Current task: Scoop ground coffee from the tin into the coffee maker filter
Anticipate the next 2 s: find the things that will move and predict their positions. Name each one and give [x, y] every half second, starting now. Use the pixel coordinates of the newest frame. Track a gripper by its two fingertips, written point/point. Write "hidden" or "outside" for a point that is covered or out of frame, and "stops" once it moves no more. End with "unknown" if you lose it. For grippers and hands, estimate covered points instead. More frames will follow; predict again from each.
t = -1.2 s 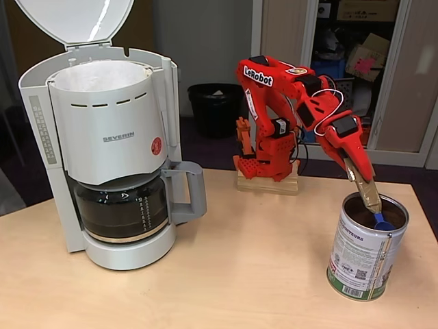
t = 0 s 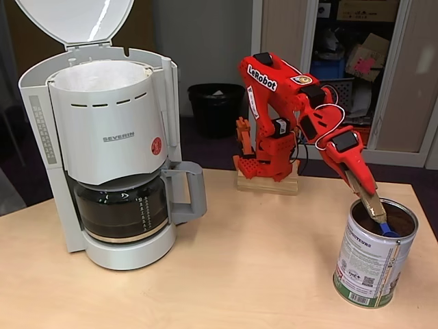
gripper: [367, 200]/[372, 197] [363, 199]/[372, 195] [353, 200]/[361, 196] [328, 199]/[331, 194] [311, 200]/[311, 200]

